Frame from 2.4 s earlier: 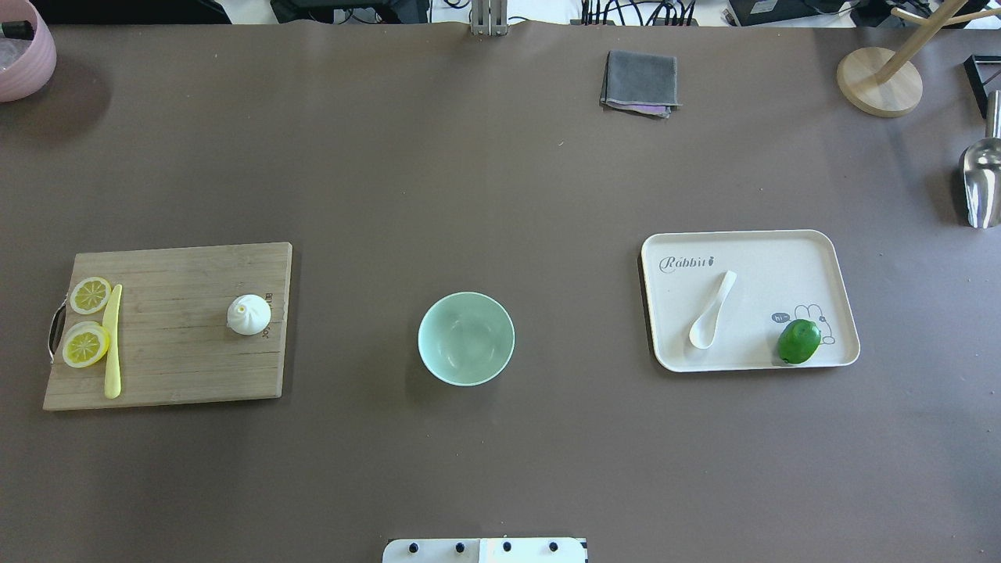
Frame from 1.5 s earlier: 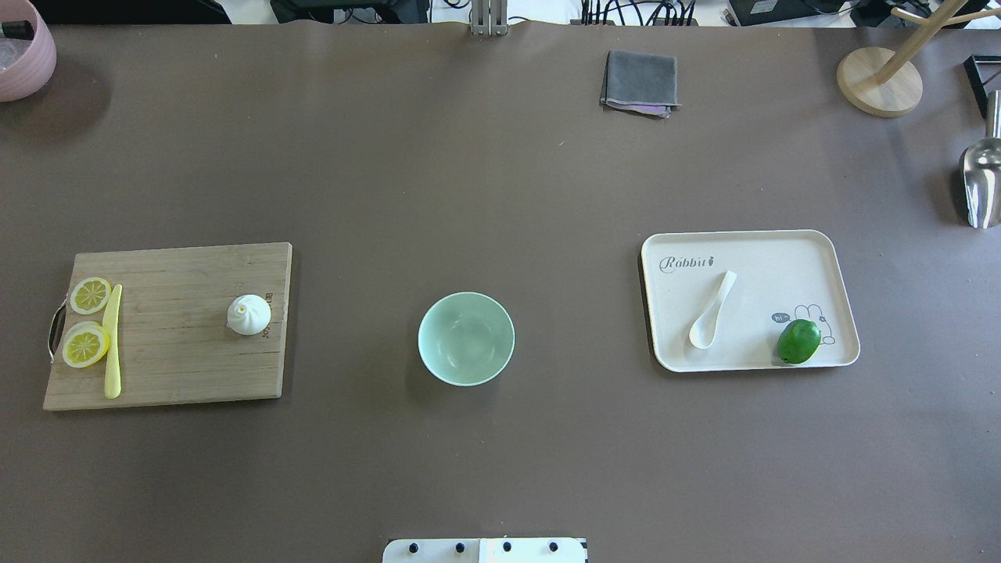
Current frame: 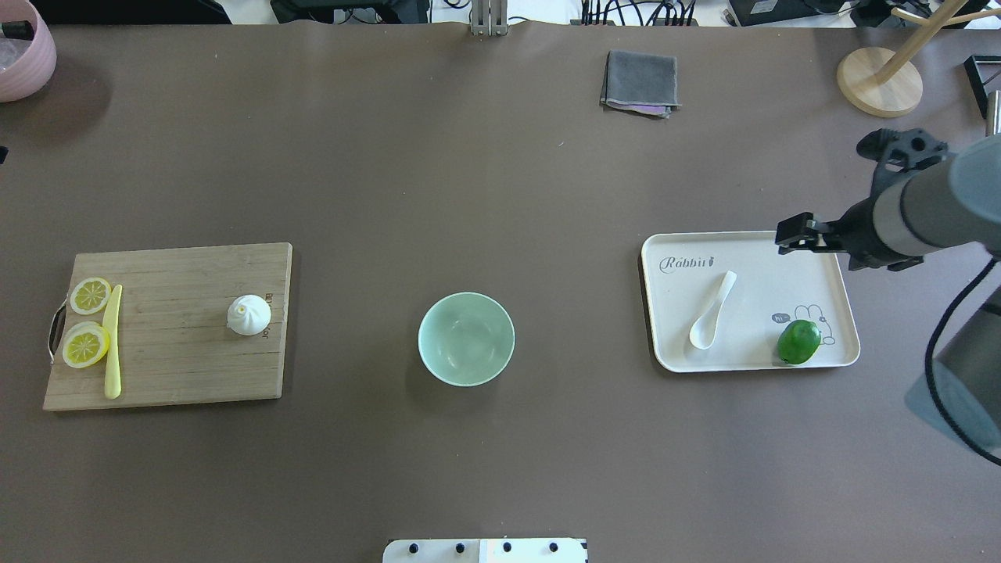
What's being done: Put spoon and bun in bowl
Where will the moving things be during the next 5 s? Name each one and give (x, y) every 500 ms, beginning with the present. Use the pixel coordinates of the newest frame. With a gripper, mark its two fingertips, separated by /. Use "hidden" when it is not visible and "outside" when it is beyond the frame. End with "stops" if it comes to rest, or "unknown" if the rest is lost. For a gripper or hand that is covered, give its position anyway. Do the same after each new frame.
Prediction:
white ceramic spoon: (712, 313) (712, 313) (710, 312) (709, 311) (710, 312) (704, 305) (656, 299) (577, 297) (498, 294) hidden hidden
robot's right gripper: (785, 248)/(849, 262) (728, 281)/(777, 293) (715, 288)/(747, 299) (713, 290)/(737, 299) (710, 290)/(729, 298) (711, 287)/(720, 291) (670, 259)/(680, 263) (592, 240)/(602, 246) (513, 264)/(522, 271) (492, 295)/(500, 302) (496, 301)/(505, 308)

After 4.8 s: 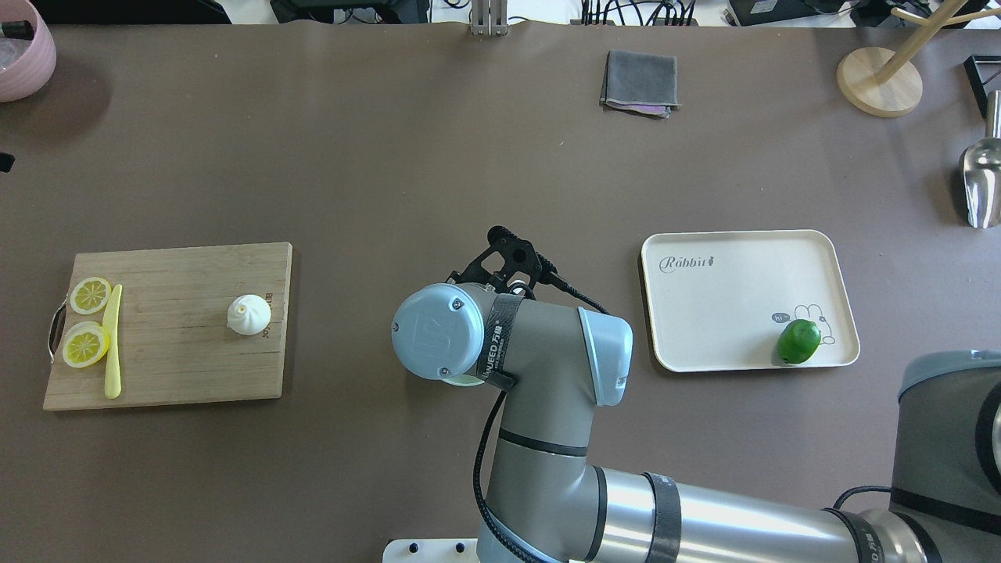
white steamed bun: (249, 314) (249, 314) (249, 314) (249, 314) (249, 314) (249, 314) (249, 314) (249, 314) (260, 314) (332, 310) (404, 306)
robot's left gripper: outside/(8, 162) outside/(9, 163) outside/(16, 161) (48, 174)/(100, 186) (160, 228)/(213, 240) (230, 282)/(282, 297) (224, 296)/(275, 316) (222, 299)/(273, 320) (237, 303)/(272, 318) (301, 289)/(311, 293) (396, 286)/(406, 288)
robot's right gripper: (494, 303)/(503, 309) (494, 294)/(512, 307) (495, 234)/(549, 264) (634, 169)/(701, 183) (786, 166)/(852, 163) (919, 184)/(982, 168) (951, 189)/outside (954, 192)/outside stops

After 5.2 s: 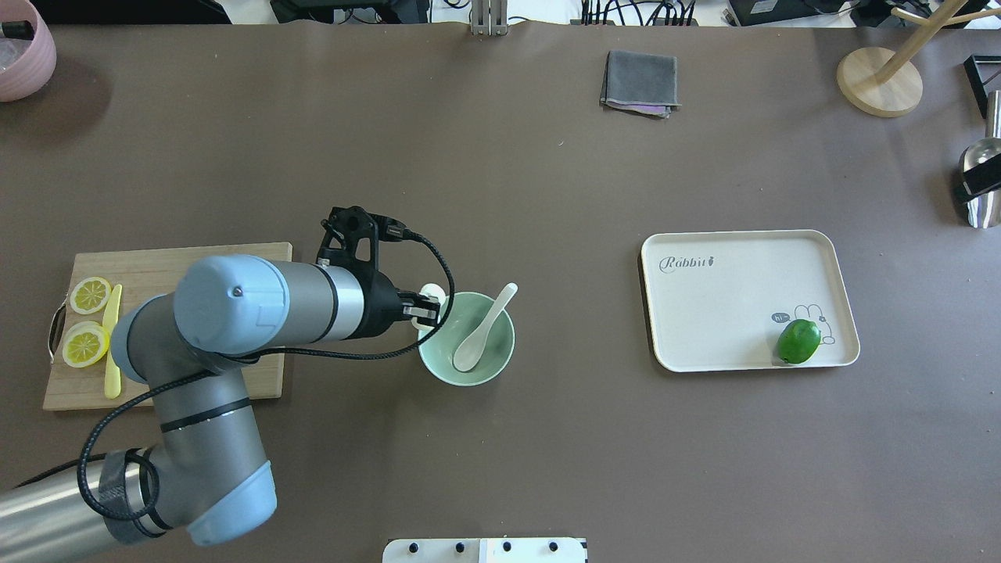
white steamed bun: (427, 305) (474, 347) (465, 356) (458, 356) (452, 355) stops
robot's left gripper: (427, 303)/(435, 305) (466, 338)/(487, 345) (444, 310)/(488, 322) (419, 283)/(471, 295) (322, 218)/(379, 234) (122, 130)/(183, 155) outside outside outside outside outside
robot's right gripper: (957, 196)/outside (960, 194)/outside (960, 193)/outside (966, 197)/outside outside outside outside stops

